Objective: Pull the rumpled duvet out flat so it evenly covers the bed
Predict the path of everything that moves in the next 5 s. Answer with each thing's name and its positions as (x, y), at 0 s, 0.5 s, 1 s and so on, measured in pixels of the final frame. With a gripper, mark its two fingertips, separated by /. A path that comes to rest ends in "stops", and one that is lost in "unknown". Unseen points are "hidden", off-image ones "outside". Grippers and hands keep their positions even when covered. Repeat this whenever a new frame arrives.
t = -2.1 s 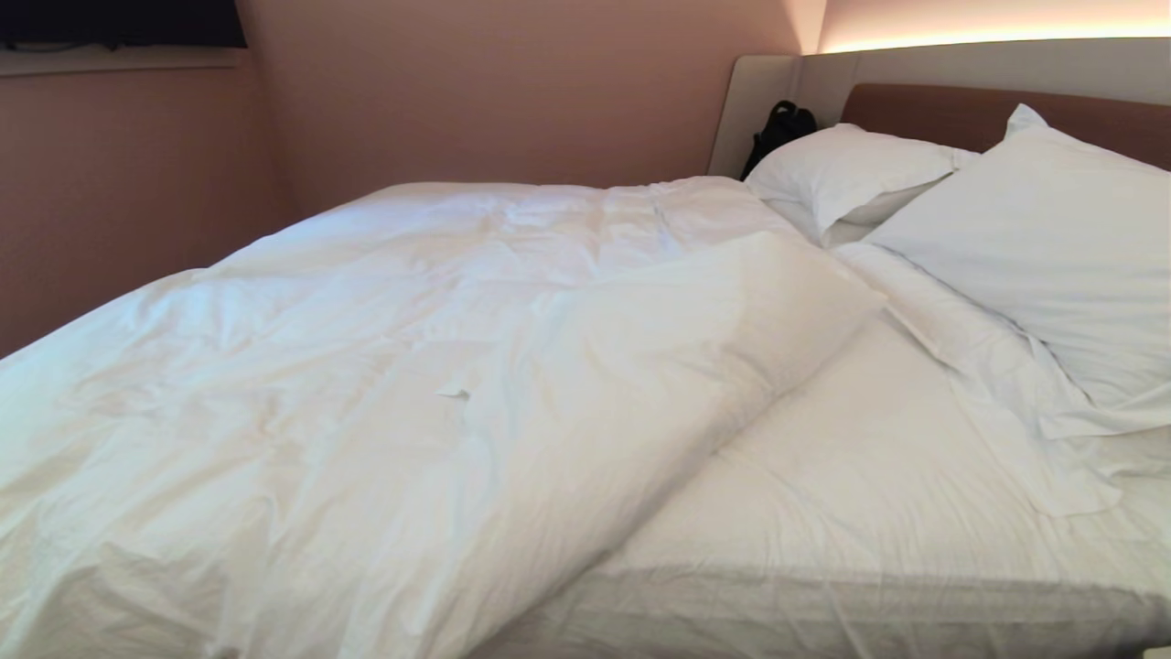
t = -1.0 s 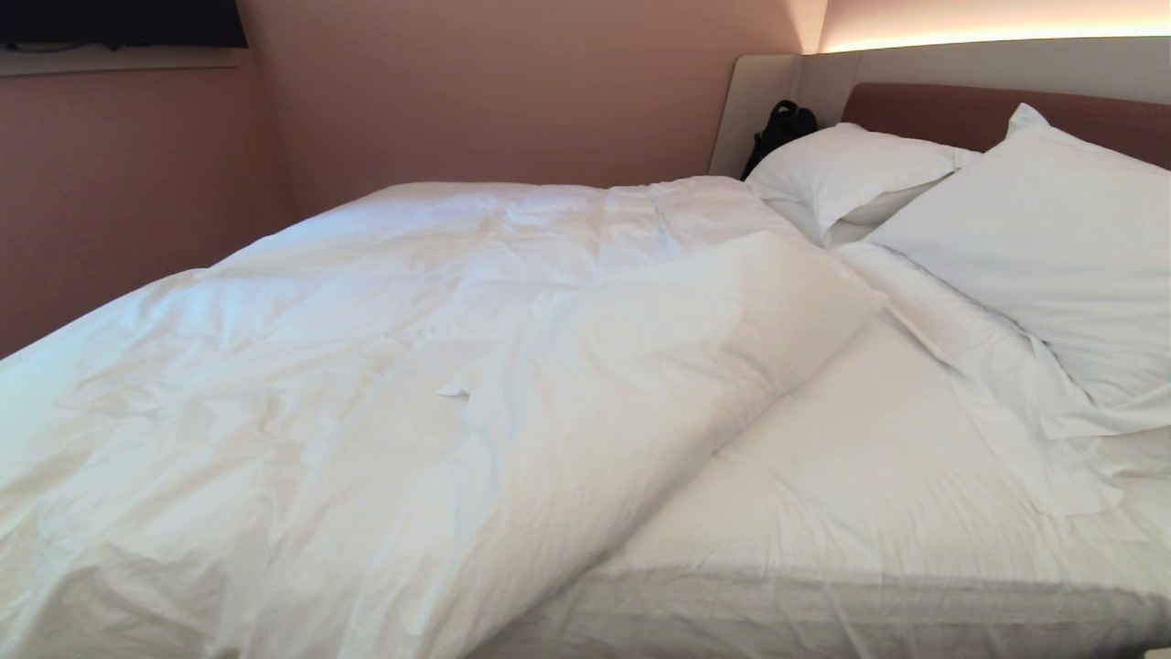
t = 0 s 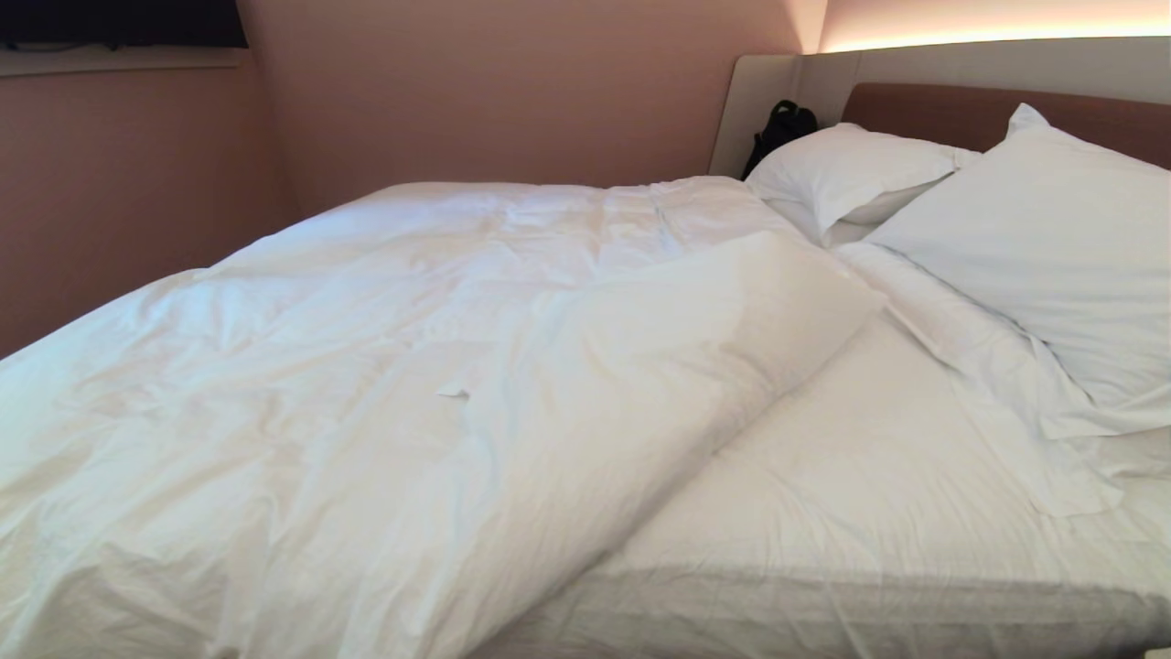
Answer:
robot's right gripper: outside outside outside outside outside outside (1166, 374)/(1167, 374) (919, 225)/(919, 225) (771, 272)/(771, 272) (732, 317)/(733, 317) (719, 336)/(719, 336)

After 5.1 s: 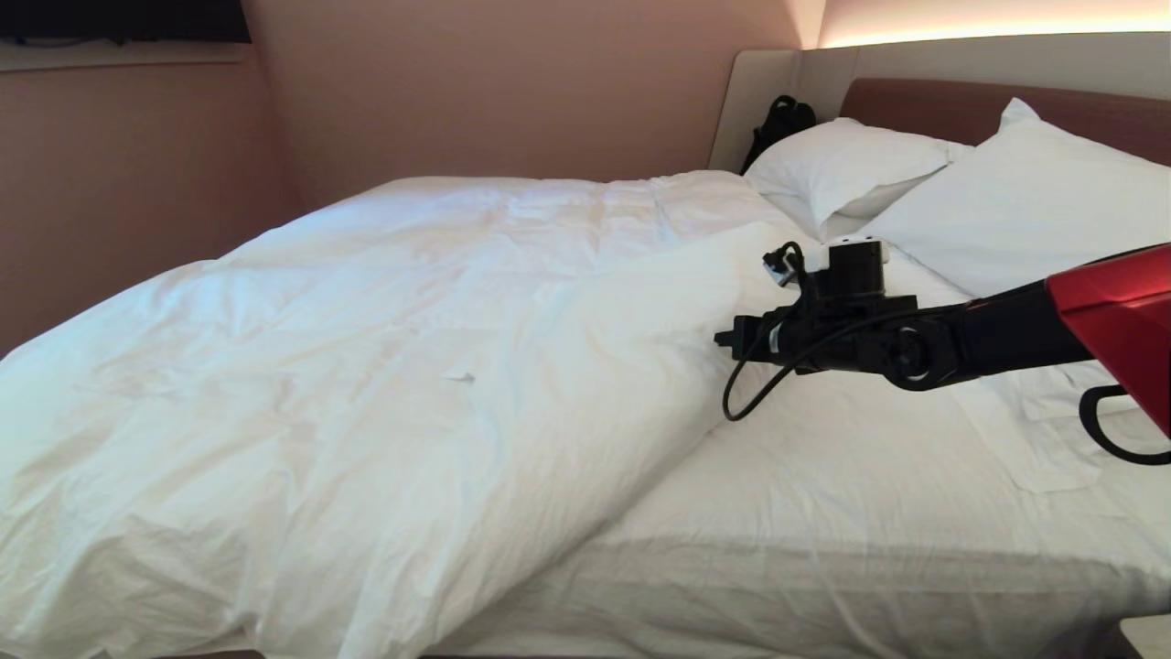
robot's right gripper: (718, 338)/(718, 338) (715, 342)/(715, 342) (702, 354)/(709, 354) (678, 359)/(717, 358) (647, 369)/(700, 362) (619, 414)/(674, 399) (620, 435)/(669, 421) (632, 433)/(656, 426) (650, 415)/(650, 415) (676, 388)/(676, 388) (699, 396)/(699, 396)

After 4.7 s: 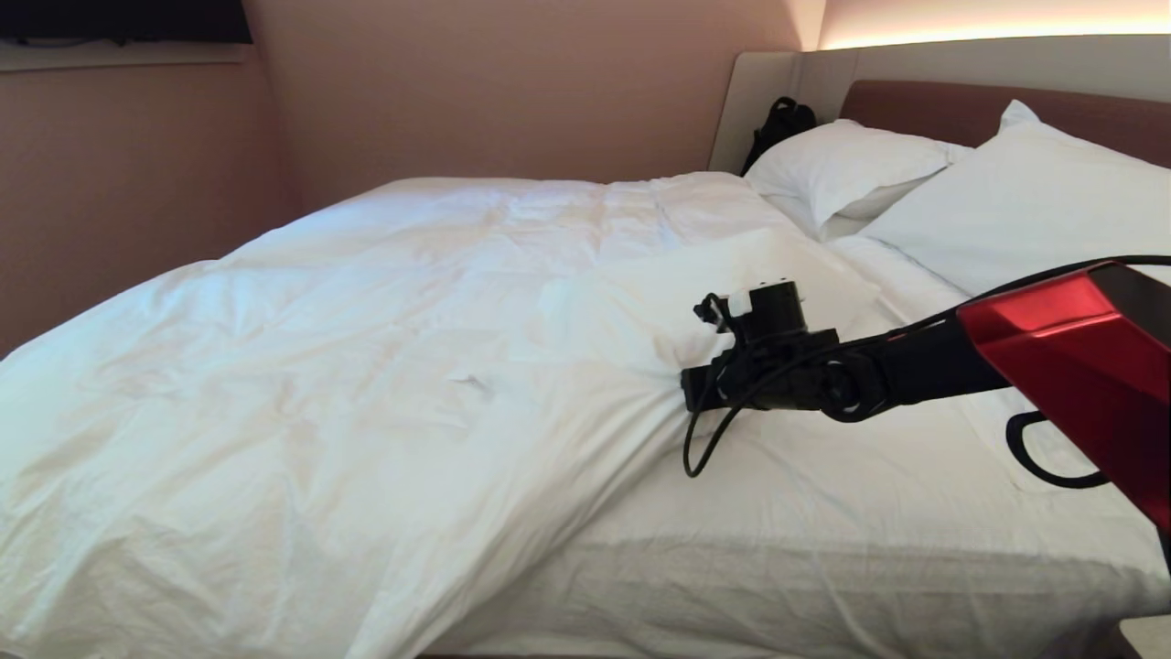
robot's right gripper: (693, 382)/(693, 382) (699, 415)/(699, 415) (682, 430)/(713, 420) (677, 393)/(730, 378) (654, 352)/(713, 336) (624, 352)/(682, 337) (629, 388)/(674, 374) (651, 380)/(652, 380) (656, 371)/(657, 371) (675, 341)/(675, 341) (708, 342)/(709, 341)

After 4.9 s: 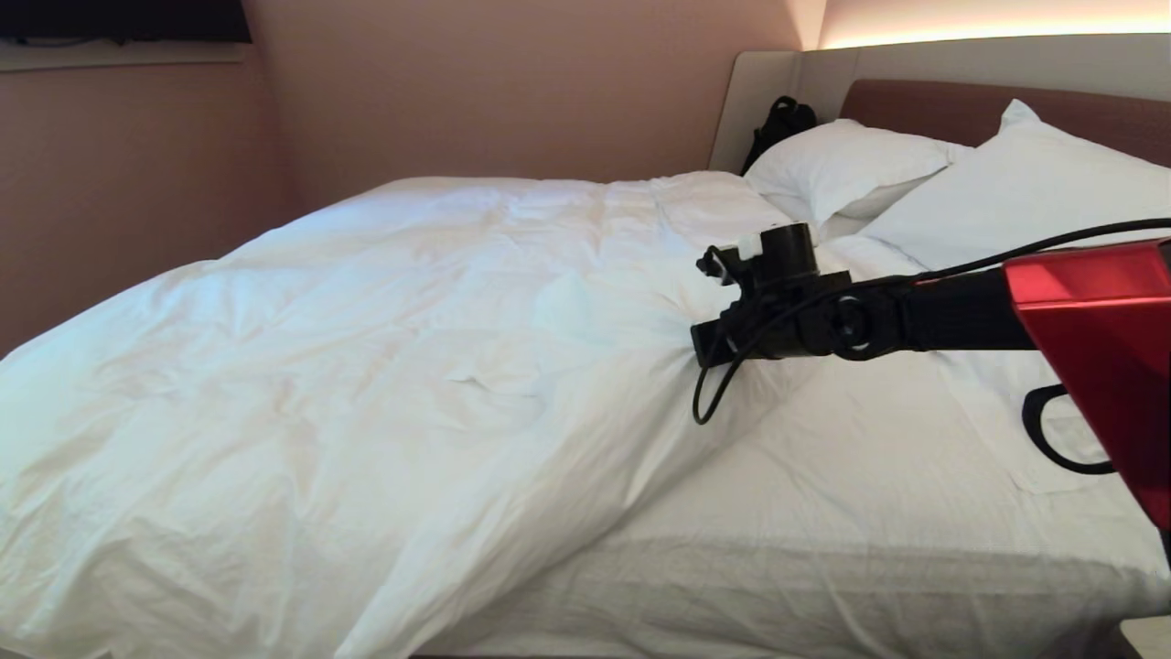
robot's right gripper: (703, 338)/(704, 337) (733, 390)/(734, 390) (751, 426)/(751, 426) (756, 444)/(767, 431) (752, 434)/(787, 398) (759, 396)/(804, 356) (753, 298)/(754, 298) (718, 304)/(718, 304) (680, 316)/(713, 312) (666, 344)/(721, 342) (661, 404)/(719, 393)

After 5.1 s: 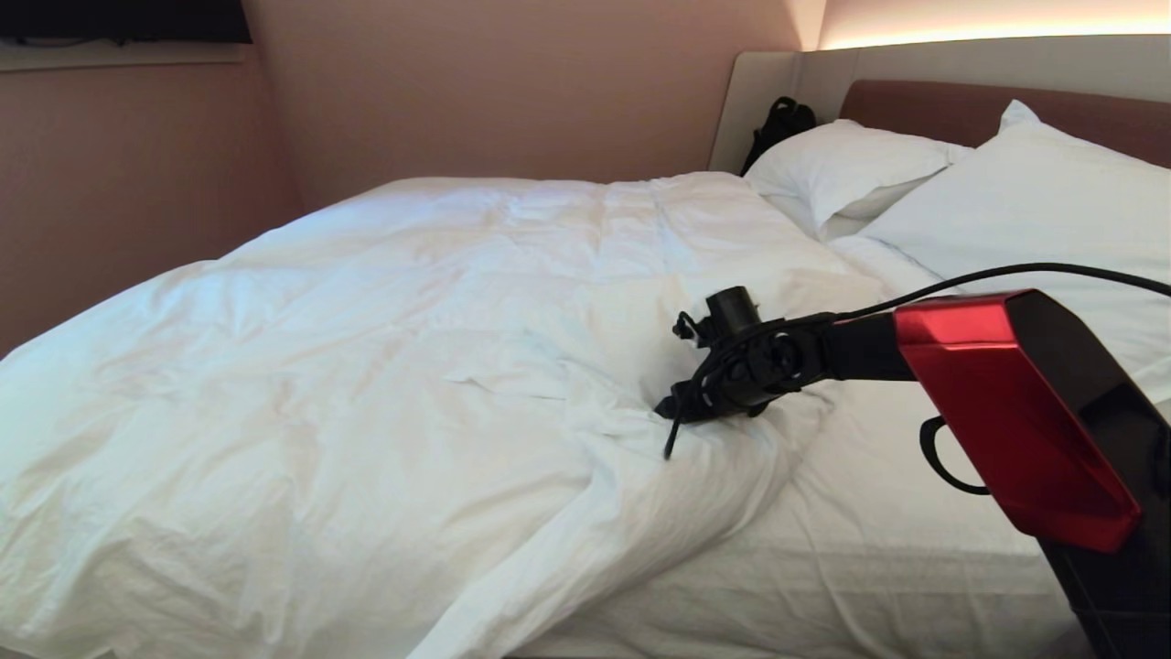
white duvet: (415, 416) (415, 416) (415, 416) (416, 415) (418, 414) (420, 414) (427, 414) (440, 421) (448, 427) stops
robot's right gripper: (660, 415)/(717, 402) (659, 433)/(715, 418) (674, 432)/(702, 424) (696, 403)/(700, 402) (745, 358)/(748, 357) (808, 388)/(812, 387) (859, 421)/(862, 419) (844, 438)/(866, 413) (844, 425)/(885, 377) (802, 403)/(853, 353) (746, 353)/(782, 337)

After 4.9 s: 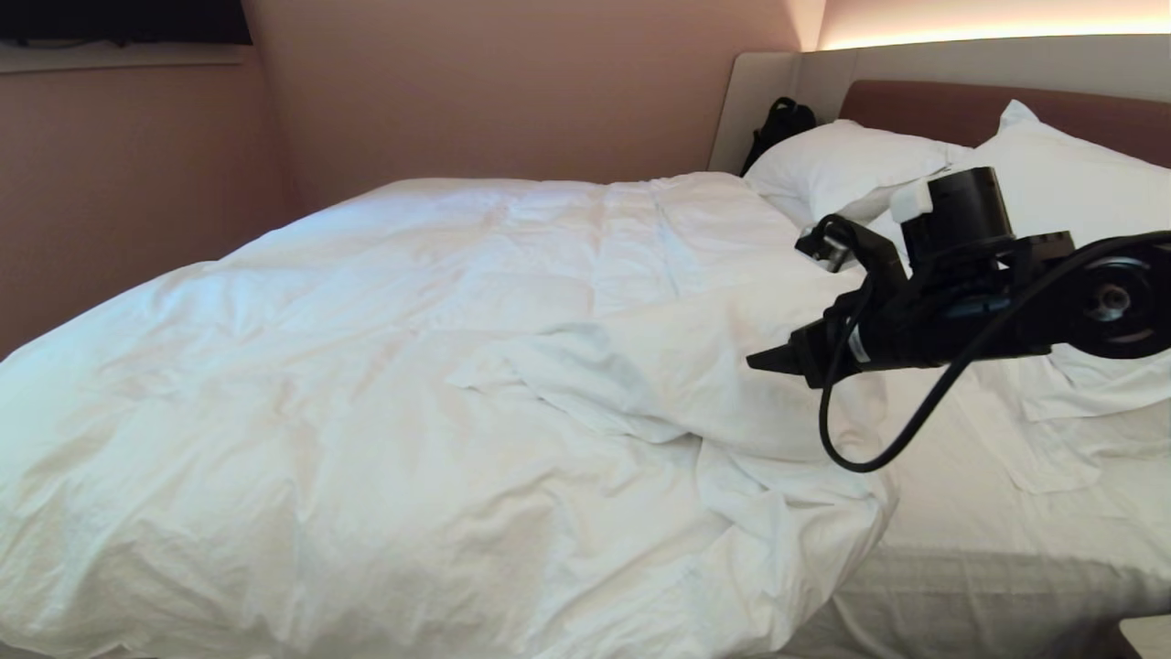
robot's right gripper: (750, 362)/(790, 342) (731, 321)/(732, 321) (711, 360)/(715, 358) (692, 411)/(734, 381) (659, 437)/(712, 393) (647, 438)/(703, 393) (661, 438)/(717, 394) (666, 434)/(719, 393) (689, 415)/(697, 408) (708, 391)/(710, 390) (765, 351)/(767, 351)

